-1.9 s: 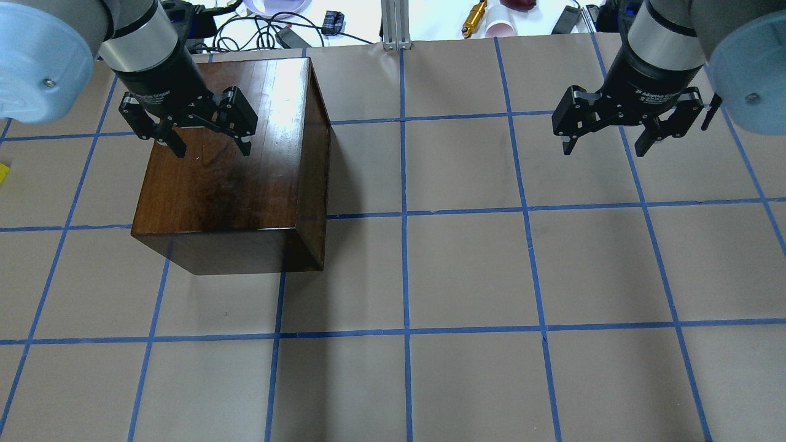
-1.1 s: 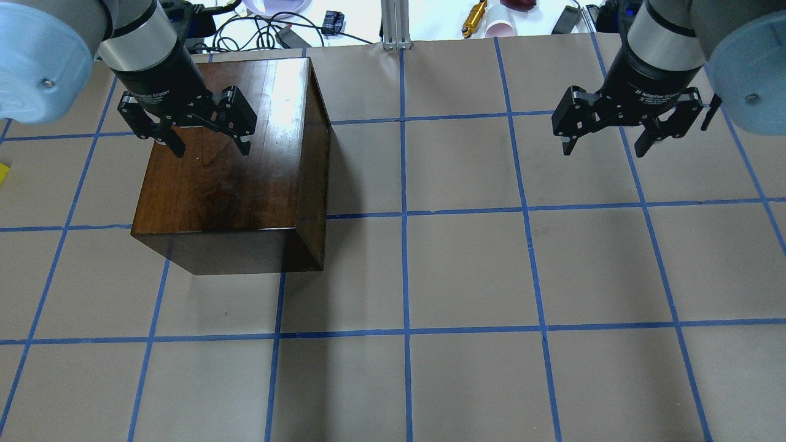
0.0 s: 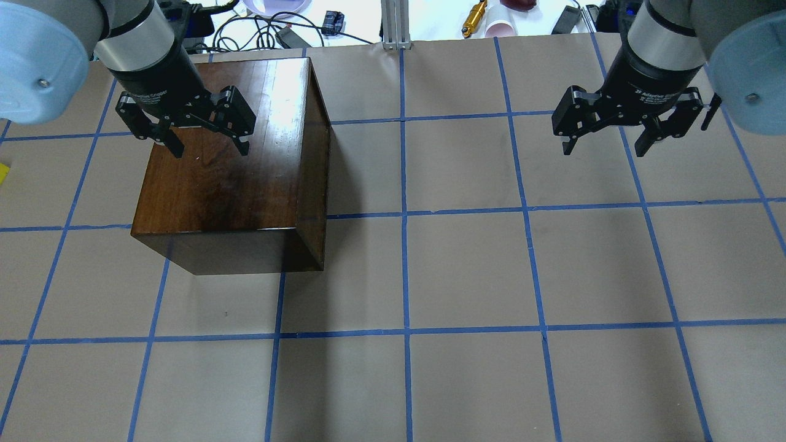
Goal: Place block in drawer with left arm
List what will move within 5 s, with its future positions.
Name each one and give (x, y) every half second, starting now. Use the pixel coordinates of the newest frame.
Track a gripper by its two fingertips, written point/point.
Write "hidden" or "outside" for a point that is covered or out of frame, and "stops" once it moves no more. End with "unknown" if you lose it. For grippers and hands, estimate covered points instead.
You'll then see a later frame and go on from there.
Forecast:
robot's left gripper: (185, 155)/(246, 153) (183, 153)/(244, 151) (155, 143)/(216, 137) (107, 127)/(165, 121) (45, 113)/(100, 110) (30, 135)/(77, 131) (76, 142)/(113, 138) (98, 148)/(130, 145) (116, 153)/(146, 149) (128, 159)/(156, 154) (132, 164)/(160, 158)

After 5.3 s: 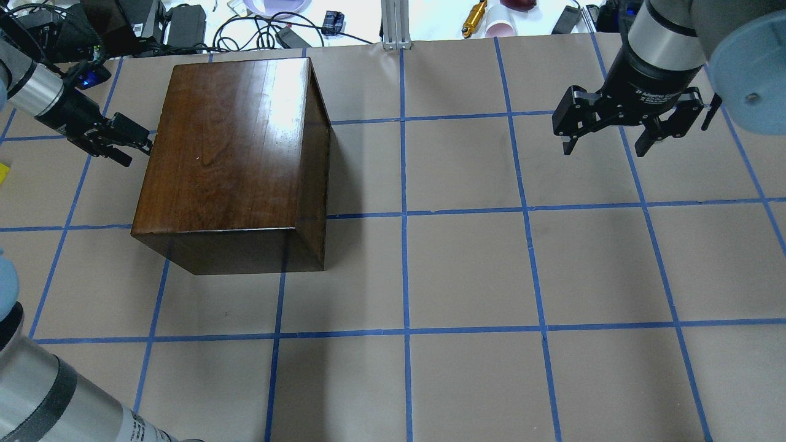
wooden drawer: hidden (161, 160) (158, 160) (154, 160) (152, 161) (151, 161) (149, 162) (146, 163) (143, 163) (140, 164) (136, 164)
robot's left gripper: (132, 165)/(161, 158) (136, 168)/(164, 161) (131, 162)/(159, 157) (125, 162)/(155, 158) (120, 162)/(150, 159) (119, 161)/(149, 160) (117, 161)/(147, 161) (114, 158)/(144, 158) (112, 153)/(141, 154) (106, 151)/(135, 153) (100, 152)/(129, 155)

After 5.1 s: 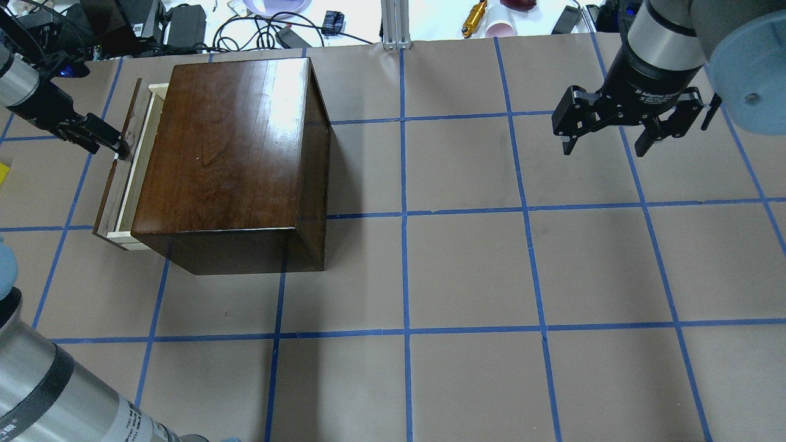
wooden drawer: (135, 165) (132, 165) (128, 166) (126, 166) (124, 166) stops
robot's left gripper: (99, 152)/(128, 155) (94, 154)/(123, 158) (87, 151)/(115, 155) (82, 147)/(111, 152) (78, 146)/(108, 152) (74, 142)/(103, 149) (70, 141)/(99, 149) (63, 141)/(92, 150) (59, 143)/(87, 152) (27, 140)/(58, 148) outside/(12, 145)

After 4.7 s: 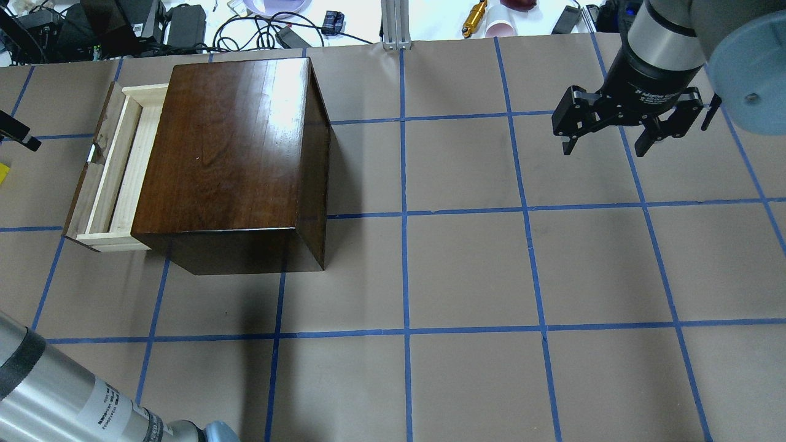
yellow block: (1, 174) (1, 174) (1, 174) (1, 174) (1, 174) (1, 174) (1, 174) hidden hidden hidden (34, 100)
robot's left gripper: (3, 139)/(36, 147) outside/(1, 147) outside outside outside outside outside outside outside outside (17, 102)/(45, 101)

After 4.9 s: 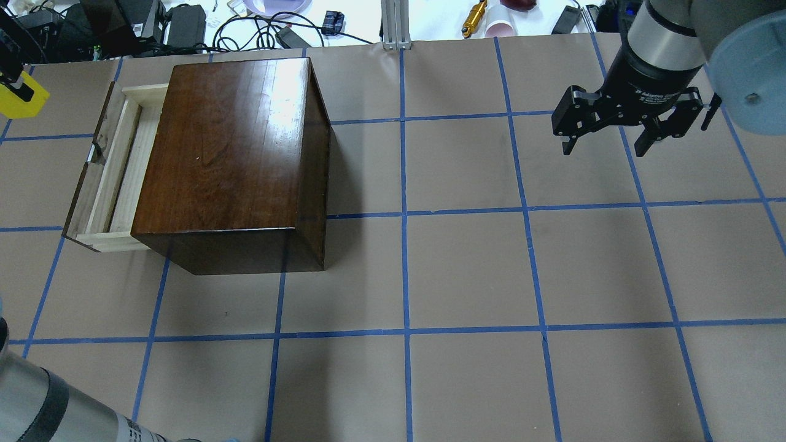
yellow block: (20, 95) (67, 111) (91, 123) (112, 135) (127, 144) (133, 149) stops
robot's left gripper: outside/(25, 96) (53, 115)/(81, 113) (86, 130)/(113, 129) (108, 143)/(135, 142) (116, 148)/(142, 146) (124, 151)/(148, 150) (118, 148)/(154, 146) (103, 137)/(146, 135) (88, 125)/(135, 122) (106, 107)/(158, 105) (160, 106)/(216, 100)

